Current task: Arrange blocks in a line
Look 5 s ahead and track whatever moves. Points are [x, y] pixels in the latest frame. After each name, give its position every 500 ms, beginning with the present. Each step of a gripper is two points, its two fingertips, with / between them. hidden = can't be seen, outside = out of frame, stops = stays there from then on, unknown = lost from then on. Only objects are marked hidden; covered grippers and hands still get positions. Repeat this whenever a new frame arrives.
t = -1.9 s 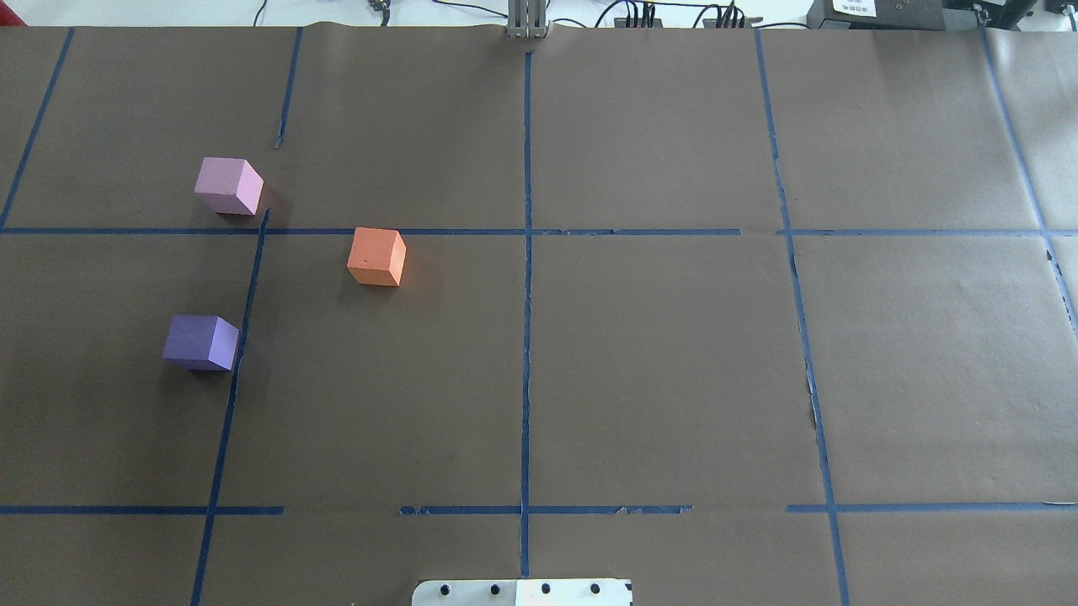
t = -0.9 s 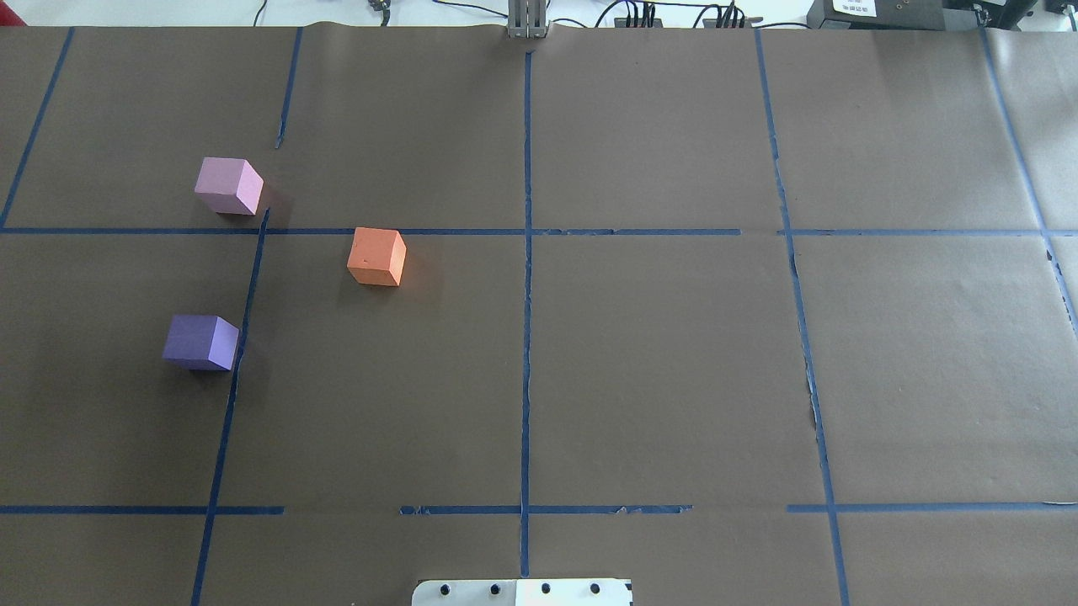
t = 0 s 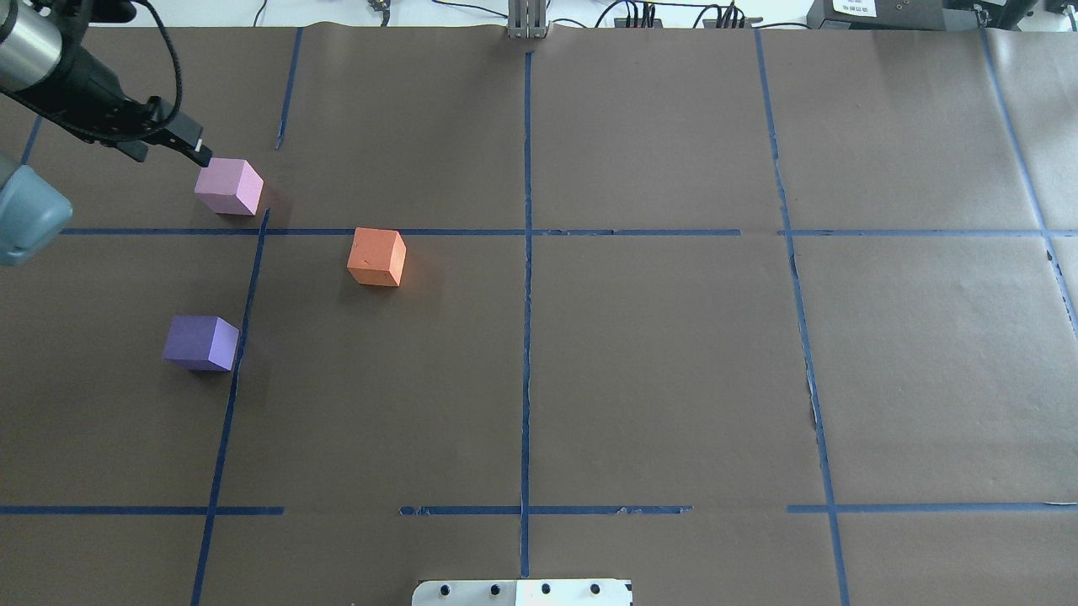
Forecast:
orange block: [377, 256] [377, 256] [377, 256] [377, 256] [377, 256] [377, 256] [377, 256] [377, 256] [377, 256] [371, 243] [300, 211]
robot's left gripper: [143, 155]/[202, 161] [253, 185]/[312, 194] [285, 201]/[346, 208] [290, 205]/[351, 213] [319, 224]/[379, 232] [332, 225]/[392, 233] [343, 245]/[402, 254] [345, 251]/[401, 259] [354, 254]/[399, 261] [360, 243]/[394, 248] [297, 208]/[334, 212]

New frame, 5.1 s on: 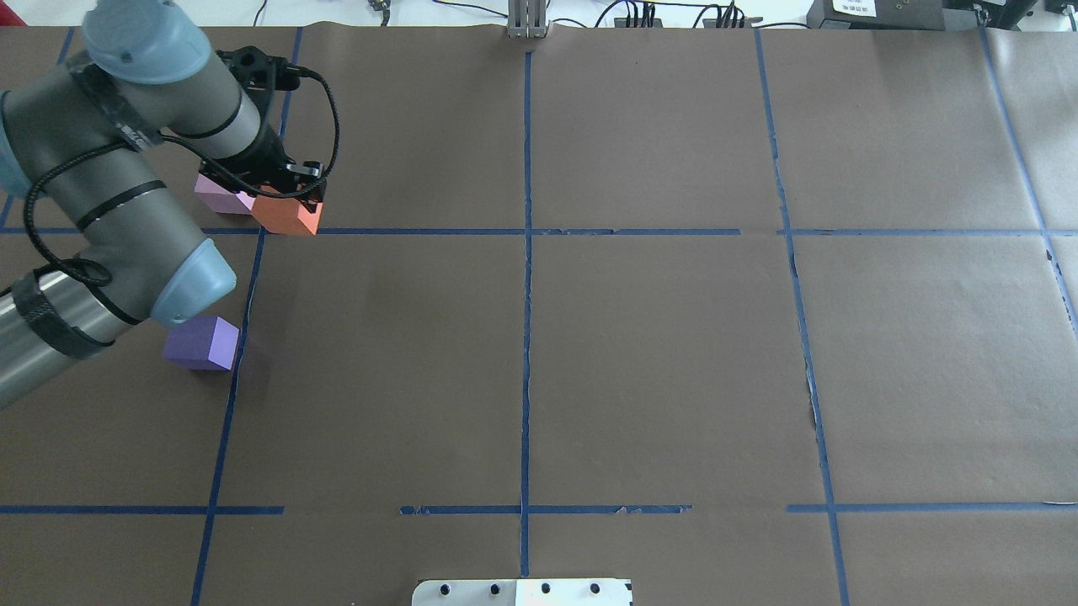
orange block: [286, 205] [182, 212] [172, 223] [191, 231] [204, 241] [219, 253] stops
robot's left gripper: [275, 202]/[312, 207] [168, 204]/[204, 211] [159, 220]/[195, 226] [181, 230]/[216, 233] [202, 250]/[235, 252] [208, 253]/[241, 256] [201, 253]/[245, 257] [191, 247]/[248, 252] [159, 198]/[223, 201] [119, 162]/[186, 168] outside/[54, 121]

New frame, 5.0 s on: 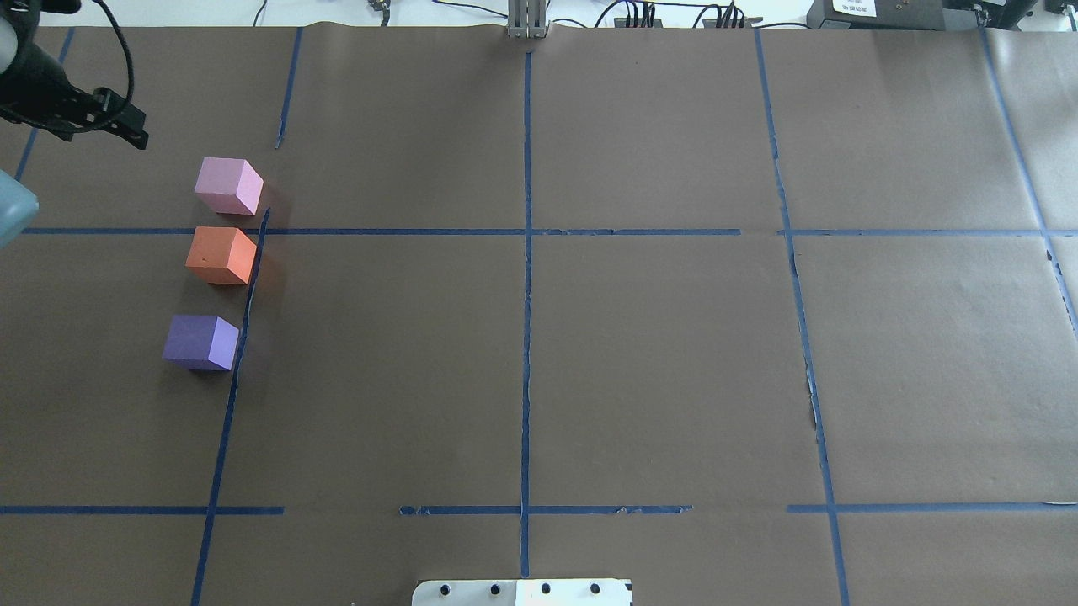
robot's left gripper: [0, 114]/[69, 125] outside outside outside outside outside outside outside outside outside outside

